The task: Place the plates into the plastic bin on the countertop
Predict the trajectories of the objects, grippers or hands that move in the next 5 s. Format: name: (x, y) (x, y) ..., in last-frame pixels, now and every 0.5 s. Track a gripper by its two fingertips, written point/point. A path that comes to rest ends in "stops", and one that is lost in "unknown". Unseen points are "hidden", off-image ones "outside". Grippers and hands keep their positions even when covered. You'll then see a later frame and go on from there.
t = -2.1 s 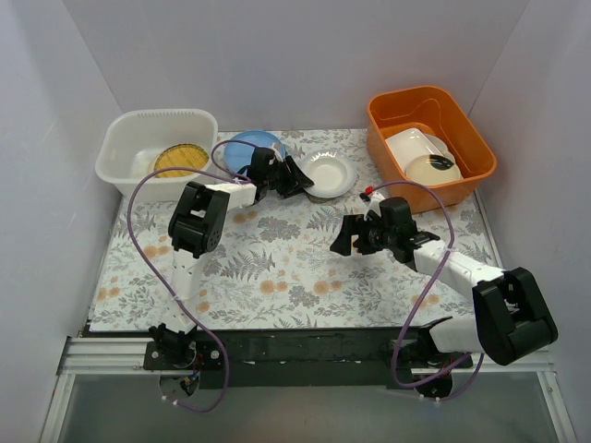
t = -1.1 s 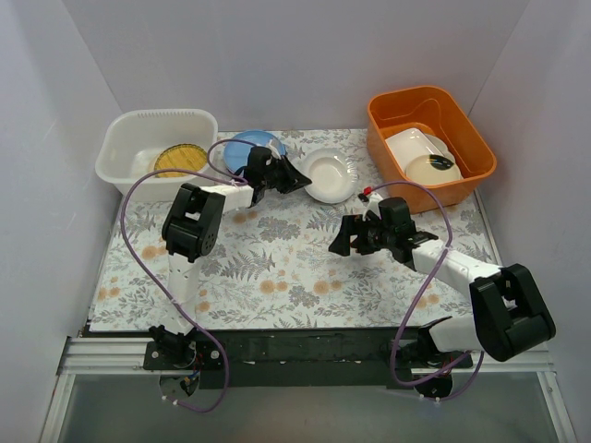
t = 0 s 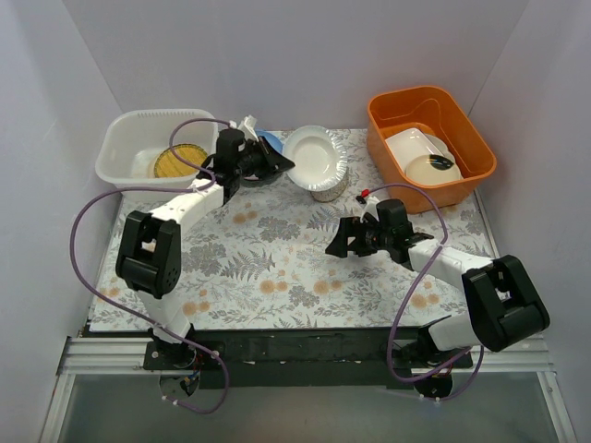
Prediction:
white plate: (315, 158) (295, 147) (277, 143) (257, 148) (235, 139) (215, 133) (198, 133) (183, 136) (175, 141) (173, 145) (176, 150)
robot's left gripper: (292, 164)/(293, 164) (272, 154)/(273, 153) (258, 151)/(259, 150) (234, 156)/(236, 155) (214, 150)/(215, 148) (196, 144)/(197, 143) (178, 148)/(179, 146) (169, 149)/(170, 148) (158, 154)/(159, 152) (160, 160)/(160, 158) (161, 161)/(163, 156)

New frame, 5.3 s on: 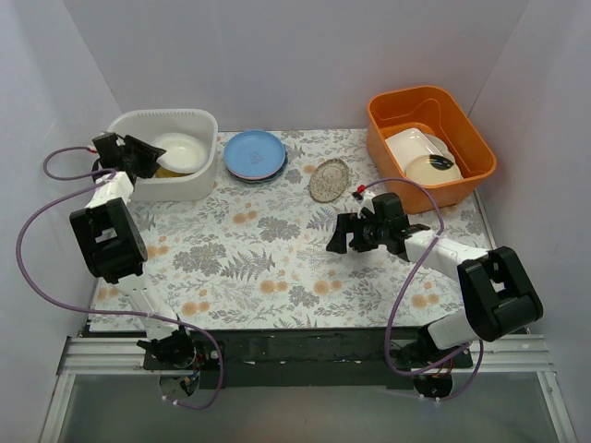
speckled beige plate: (329, 180) (329, 180) (329, 180) (329, 180) (329, 180) (329, 180) (329, 180) (331, 178) (329, 192) (321, 222) (318, 247)
robot's left gripper: (159, 165)/(164, 151) (158, 160)/(175, 137) (178, 142)/(202, 122) (232, 144)/(258, 131) (283, 177)/(306, 170) (302, 168)/(324, 162) (313, 170)/(328, 166) (320, 170)/(321, 170) (313, 187)/(314, 187) (306, 215)/(308, 215) (302, 239)/(303, 239)

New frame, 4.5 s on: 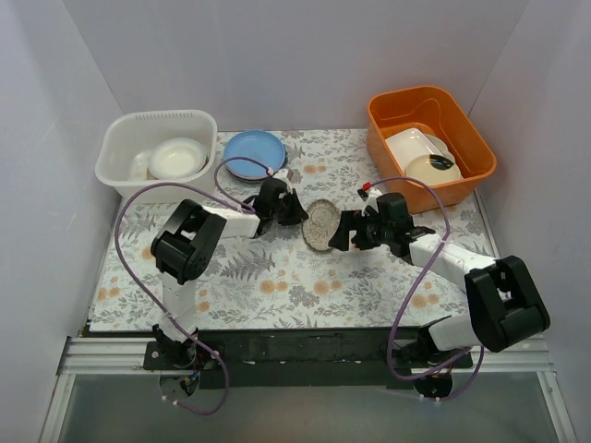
speckled beige plate: (320, 224) (318, 248) (317, 250) (316, 244) (313, 232) (303, 210) (285, 188) (264, 172) (243, 156) (226, 149) (218, 145)
robot's left gripper: (306, 218)/(307, 217) (302, 239)/(304, 239) (300, 240)/(302, 240) (298, 240)/(300, 240) (296, 220)/(298, 220) (286, 202)/(287, 202) (265, 181)/(267, 181) (250, 173)/(252, 172) (221, 154)/(222, 153) (205, 151)/(206, 150) (195, 146)/(196, 145)
robot's right gripper: (329, 243)/(351, 240) (327, 247)/(347, 245) (329, 245)/(348, 243) (328, 244)/(348, 242) (328, 243)/(347, 240) (332, 244)/(352, 241) (326, 246)/(346, 244) (323, 246)/(342, 243) stops

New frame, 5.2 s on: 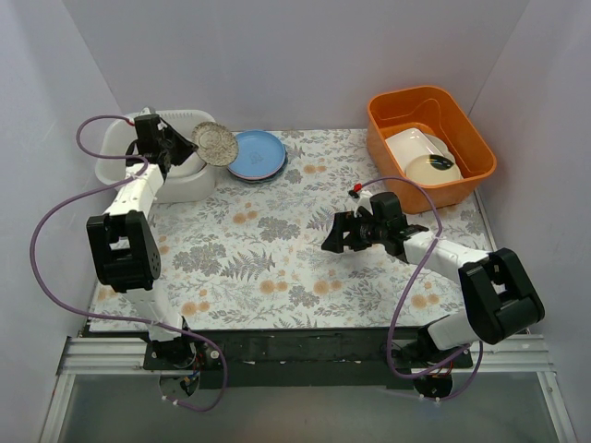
speckled beige plate: (215, 144) (205, 141) (189, 142) (180, 146) (179, 155) (180, 159) stops
robot's left gripper: (194, 147)/(196, 146) (187, 147)/(188, 145) (166, 150)/(167, 148) (158, 152)/(159, 151) (158, 166)/(159, 165) (159, 167)/(160, 166) (157, 171)/(164, 160) (149, 158)/(166, 132) (183, 143)/(206, 123) (247, 160)/(276, 158) (268, 167)/(294, 182)

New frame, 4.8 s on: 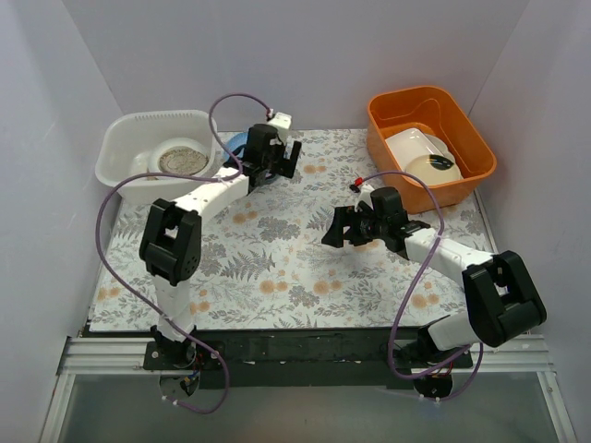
blue plate: (254, 154) (254, 154) (254, 154) (253, 152) (251, 151) (250, 156) (255, 173) (267, 205) (281, 231) stops
dark teal plate: (257, 160) hidden hidden hidden hidden hidden hidden hidden (279, 229) stops
robot's left gripper: (261, 155)/(291, 165) (256, 169)/(281, 185) (263, 171)/(280, 181) (264, 173)/(275, 179) (264, 175)/(273, 179) (267, 178)/(274, 181) (278, 199)/(284, 201) (296, 232)/(301, 234) (296, 239)/(314, 245) (287, 220)/(319, 229) (254, 223)/(284, 221)

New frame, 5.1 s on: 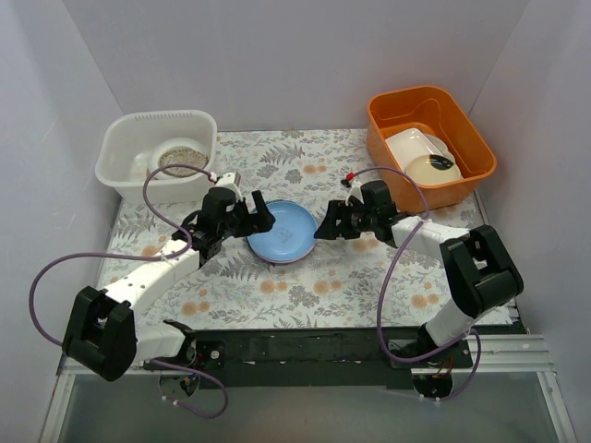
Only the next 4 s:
robot's left gripper: (245, 223)/(273, 218) (235, 231)/(261, 220) (238, 232)/(263, 221) (246, 228)/(267, 219) (251, 231)/(269, 223) (261, 239)/(271, 234) (260, 241)/(262, 240) (262, 239)/(265, 237) (261, 228)/(263, 227)
robot's right gripper: (315, 235)/(330, 234) (310, 226)/(321, 226) (314, 230)/(314, 230) (313, 230)/(313, 230) (313, 230)/(313, 230) (313, 230)/(313, 230) (312, 229)/(312, 229) (310, 226)/(320, 226) (310, 216)/(326, 214)

